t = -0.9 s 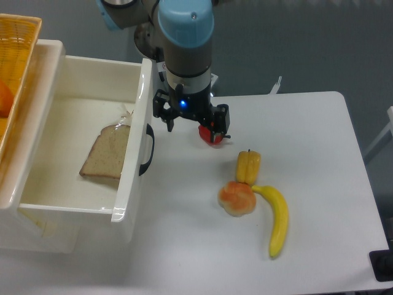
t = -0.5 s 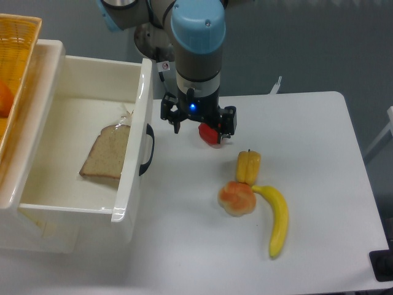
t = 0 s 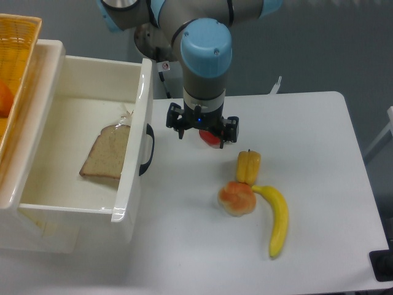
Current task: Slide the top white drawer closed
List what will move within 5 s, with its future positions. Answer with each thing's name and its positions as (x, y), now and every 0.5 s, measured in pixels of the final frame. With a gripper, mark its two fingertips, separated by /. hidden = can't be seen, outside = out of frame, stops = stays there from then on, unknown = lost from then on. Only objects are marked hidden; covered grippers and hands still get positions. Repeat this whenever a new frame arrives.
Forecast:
white drawer with black handle: (86, 143) (86, 143) (86, 143) (86, 143) (86, 143) (86, 143) (86, 143) (84, 141) (79, 140) (71, 140) (62, 140)
wrapped bread slice: (109, 152) (109, 152) (109, 152) (109, 152) (109, 152) (109, 152) (109, 152) (106, 151) (100, 149) (89, 149) (75, 149)
gripper: (219, 144)/(182, 135) (226, 148)/(190, 140) (220, 159)/(186, 153) (214, 166)/(180, 160) (204, 172)/(172, 164) (199, 173)/(167, 165) (197, 174)/(164, 165) (191, 175)/(159, 166) (186, 175)/(154, 165) (177, 175)/(144, 164) (166, 174)/(133, 162)

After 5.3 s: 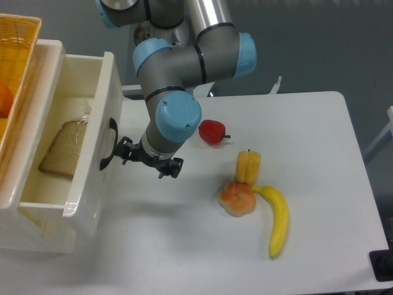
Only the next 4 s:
white drawer with black handle: (56, 140) (50, 140) (44, 140) (37, 140) (32, 140) (28, 140) stops
wrapped bread slice: (67, 149) (57, 149) (48, 149) (38, 148) hidden hidden hidden hidden hidden
gripper: (160, 173)/(127, 161) (151, 173)/(118, 159) (142, 172)/(109, 158) (131, 171)/(97, 156) (127, 171)/(93, 156) (121, 170)/(87, 155) (120, 170)/(86, 155) (150, 175)/(115, 162) (204, 171)/(169, 160)

